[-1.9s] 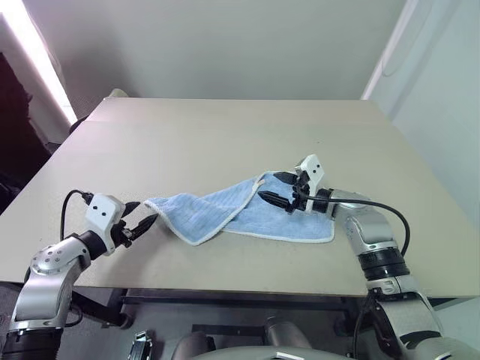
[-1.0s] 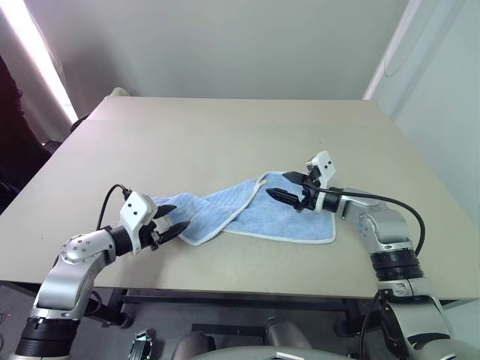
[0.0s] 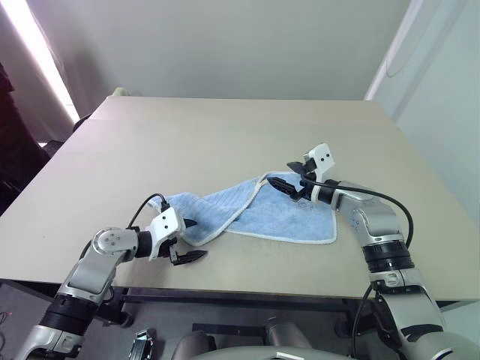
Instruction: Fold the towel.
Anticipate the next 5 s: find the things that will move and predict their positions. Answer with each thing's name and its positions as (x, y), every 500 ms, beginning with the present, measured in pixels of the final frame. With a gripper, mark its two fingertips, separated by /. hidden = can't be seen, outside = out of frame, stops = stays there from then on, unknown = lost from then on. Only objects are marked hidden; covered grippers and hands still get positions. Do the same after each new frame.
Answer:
light blue towel: (250, 211) (251, 210) (251, 208) (252, 206) (249, 203) (245, 196) (232, 140) (228, 147) (225, 195) (221, 216) (223, 214)
left gripper: (197, 223)/(208, 252) (193, 223)/(200, 237) (185, 215)/(189, 218) (178, 206)/(182, 209) (170, 192)/(174, 194) (158, 177)/(162, 179) (133, 119)/(136, 121) (122, 136)/(124, 138) (117, 194)/(119, 196) (118, 213)/(121, 215) (127, 195)/(131, 197)
right gripper: (287, 164)/(266, 178) (290, 165)/(270, 179) (297, 164)/(275, 175) (308, 167)/(292, 178) (307, 175)/(301, 178) (308, 158)/(304, 159) (318, 98)/(314, 100) (326, 119)/(322, 122) (328, 183)/(323, 187) (319, 213)/(314, 217) (306, 201)/(301, 205)

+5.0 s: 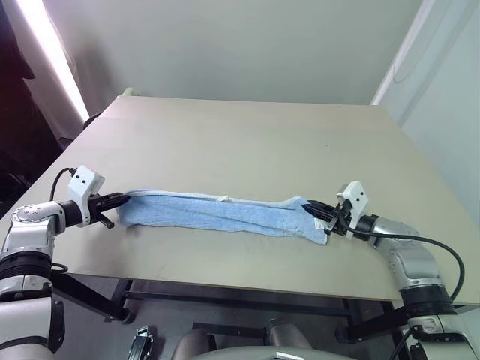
light blue towel: (223, 214) (223, 213) (223, 213) (223, 213) (223, 213) (241, 211) (259, 210) (277, 208) (260, 207) (251, 207) (248, 207)
left gripper: (127, 195)/(131, 197) (131, 191)/(141, 197) (131, 178)/(145, 187) (171, 195)/(183, 209) (193, 196)/(203, 211) (190, 196)/(200, 211) stops
right gripper: (306, 201)/(301, 205) (312, 198)/(299, 208) (323, 197)/(317, 196) (341, 228)/(332, 220) (319, 239)/(310, 229) (333, 228)/(326, 221) (347, 217)/(342, 213) (355, 203)/(351, 201) (300, 206)/(295, 207) (264, 215)/(260, 217) (250, 202)/(242, 209)

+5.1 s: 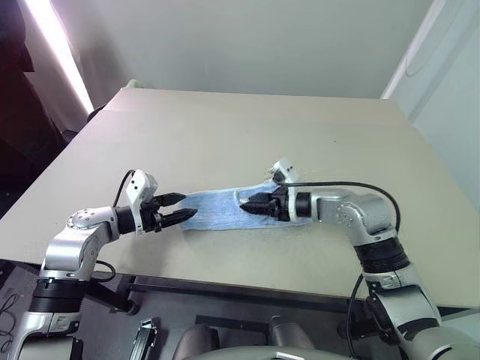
light blue towel: (248, 207) (243, 208) (242, 207) (242, 208) (242, 208) (234, 210) (212, 209) (217, 210) (216, 211) (217, 211) (222, 211)
left gripper: (186, 196)/(198, 211) (172, 200)/(184, 211) (165, 208)/(181, 216) (185, 217)/(195, 212) (192, 215)/(204, 209) (179, 218)/(181, 214) (160, 196)/(163, 193) (177, 213)/(180, 210) (167, 218)/(172, 214) (157, 213)/(165, 208) (165, 209)/(173, 203)
right gripper: (248, 198)/(239, 206) (257, 184)/(249, 195) (256, 188)/(246, 198) (257, 176)/(246, 186) (259, 178)/(248, 188) (261, 182)/(252, 193) (260, 184)/(252, 196) (265, 183)/(256, 193) stops

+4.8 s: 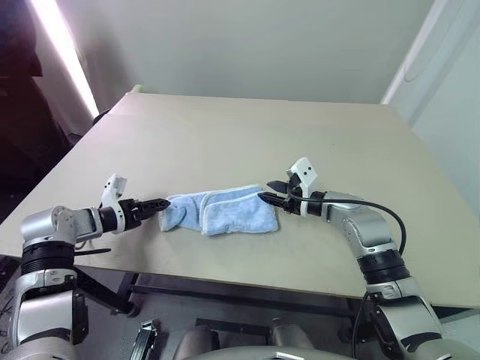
light blue towel: (221, 211) (225, 210) (228, 210) (223, 209) (221, 208) (230, 208) (238, 208) (245, 210) (251, 212) (247, 212) (243, 211)
left gripper: (162, 209)/(171, 202) (169, 209)/(175, 204) (178, 208)/(182, 204) (171, 202)/(175, 199) (178, 194)/(181, 191) (223, 187)/(226, 185) (255, 184)/(258, 182) (272, 194)/(275, 192) (288, 205)/(291, 202) (275, 209)/(287, 212) (260, 186)/(271, 193)
right gripper: (266, 184)/(257, 194) (269, 185)/(259, 195) (271, 185)/(262, 195) (272, 184)/(263, 194) (274, 183)/(265, 193) (277, 180)/(268, 191) (281, 177)/(272, 188) (292, 172)/(282, 182) (303, 167)/(292, 175) (303, 170)/(291, 177) (296, 171)/(285, 178)

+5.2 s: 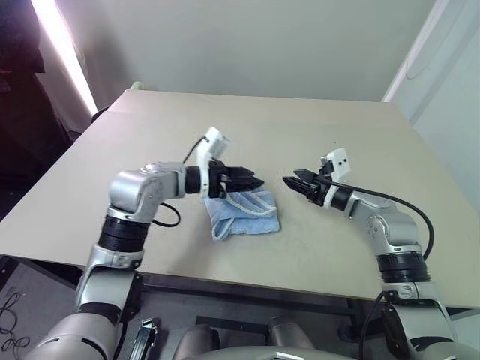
light blue towel: (241, 210) (241, 210) (244, 211) (247, 208) (250, 215) (249, 214) (249, 213) (247, 214) (248, 214) (248, 214) (241, 214)
left gripper: (254, 174)/(265, 182) (203, 175)/(211, 170) (234, 192)/(240, 188) (245, 176)/(249, 174) (265, 203)/(269, 202) (263, 199)/(272, 198) (244, 175)/(254, 189) (242, 196)/(251, 214) (242, 181)/(252, 198) (218, 190)/(228, 207) (207, 199)/(218, 216)
right gripper: (293, 171)/(282, 178) (284, 176)/(274, 184) (283, 175)/(273, 182) (286, 175)/(275, 182) (289, 170)/(278, 176) (287, 170)/(275, 176) (287, 173)/(275, 178) (288, 172)/(277, 177) (285, 180)/(269, 184) (277, 205)/(266, 201) (259, 217)/(248, 212)

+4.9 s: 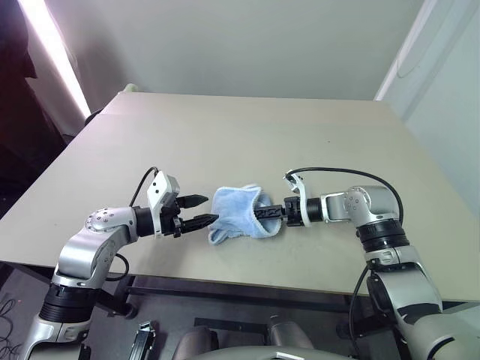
light blue towel: (243, 214) (235, 213) (235, 212) (236, 212) (237, 212) (237, 213) (237, 214) (236, 214) (234, 214) (232, 214) (233, 208)
left gripper: (209, 199)/(219, 216) (202, 201)/(213, 216) (217, 199)/(228, 214) (232, 198)/(242, 213) (238, 184)/(249, 197) (242, 184)/(256, 197) (242, 196)/(258, 212) (236, 195)/(250, 212) (229, 191)/(241, 208) (221, 187)/(231, 205) (190, 175)/(202, 187)
right gripper: (261, 218)/(251, 214) (251, 213)/(239, 203) (251, 212)/(240, 202) (252, 211)/(241, 201) (253, 213)/(243, 201) (254, 213)/(245, 201) (255, 212)/(246, 199) (250, 212)/(242, 201) (243, 211)/(237, 205) (237, 211)/(231, 208) (242, 206)/(236, 204)

